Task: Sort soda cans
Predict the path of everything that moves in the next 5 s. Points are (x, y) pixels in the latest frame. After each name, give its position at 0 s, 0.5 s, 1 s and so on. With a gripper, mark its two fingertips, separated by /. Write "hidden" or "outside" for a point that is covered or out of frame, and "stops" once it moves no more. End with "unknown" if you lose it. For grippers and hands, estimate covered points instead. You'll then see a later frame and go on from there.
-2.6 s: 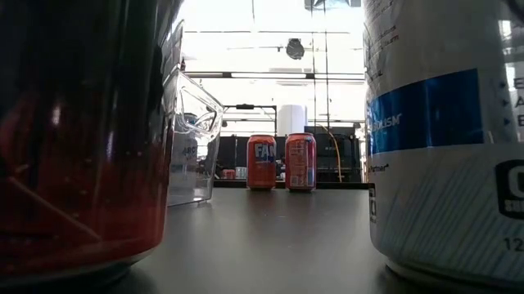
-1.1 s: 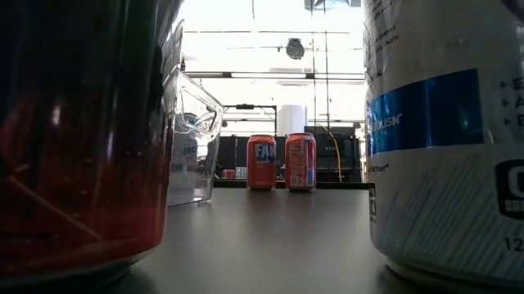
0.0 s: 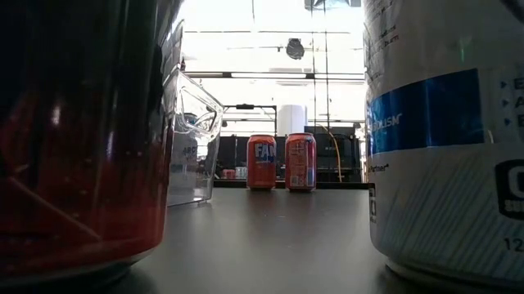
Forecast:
clear plastic bin: (156, 139) (152, 139) (142, 138) (176, 112) (210, 85) (244, 59) (263, 81) (282, 104) (297, 123) (308, 140) (306, 145)
left gripper: outside outside outside outside outside (187, 102)/(190, 100) (221, 116)/(224, 113) (255, 129)/(257, 127) (275, 142)/(277, 139) (294, 152)/(294, 149) (308, 148)/(301, 148)

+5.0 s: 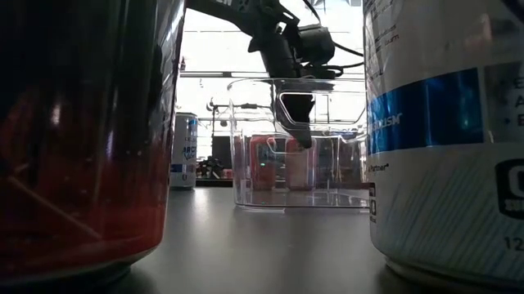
left gripper: (308, 148)/(301, 148) (305, 116)/(303, 127) (273, 94)/(262, 95) (242, 71)/(222, 63) (223, 58)/(197, 44) outside outside outside outside outside outside

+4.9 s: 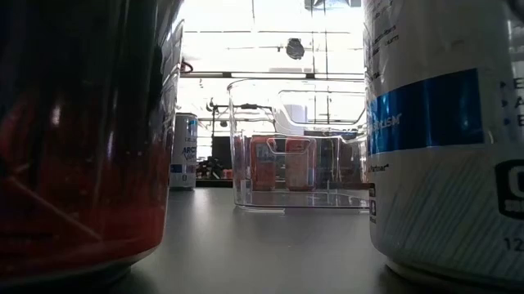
clear plastic bin: hidden hidden hidden hidden hidden hidden hidden (152, 119) (147, 124) (150, 131) (152, 131)
left gripper: outside outside outside outside outside outside outside (165, 124)/(169, 123) (152, 127)/(156, 125) (154, 136)/(157, 134) (154, 134)/(158, 133)

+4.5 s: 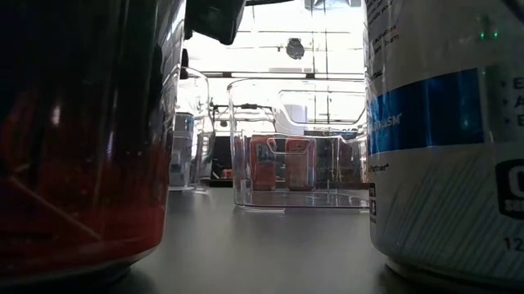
clear plastic bin: (150, 131) (152, 131) (154, 132) (156, 133) (157, 140) stops
left gripper: (154, 136)/(157, 134) (154, 134)/(158, 133) (155, 133)/(158, 132) (156, 132)/(159, 131) (151, 131)/(160, 132) (157, 107)/(168, 110) (181, 68)/(188, 68) outside outside outside outside

